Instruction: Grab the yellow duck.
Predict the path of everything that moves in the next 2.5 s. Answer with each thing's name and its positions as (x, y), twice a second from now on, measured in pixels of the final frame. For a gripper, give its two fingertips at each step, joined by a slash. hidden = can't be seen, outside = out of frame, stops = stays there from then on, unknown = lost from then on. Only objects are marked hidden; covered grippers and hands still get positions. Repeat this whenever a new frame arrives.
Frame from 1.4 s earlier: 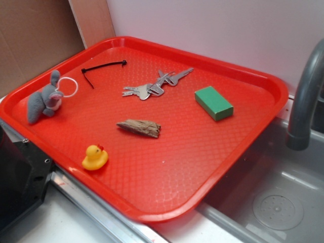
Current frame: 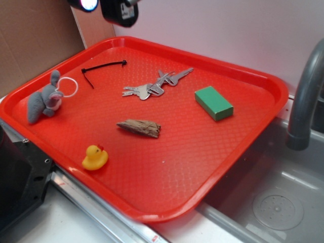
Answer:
yellow rubber duck: (95, 158) (95, 158) (95, 158) (91, 151) (86, 125) (83, 105)
robot's right gripper: (95, 14)/(124, 26) (82, 69)/(109, 88) (74, 129)/(98, 154) (79, 145)/(103, 170) (87, 150)/(104, 167) (69, 76)/(89, 83)

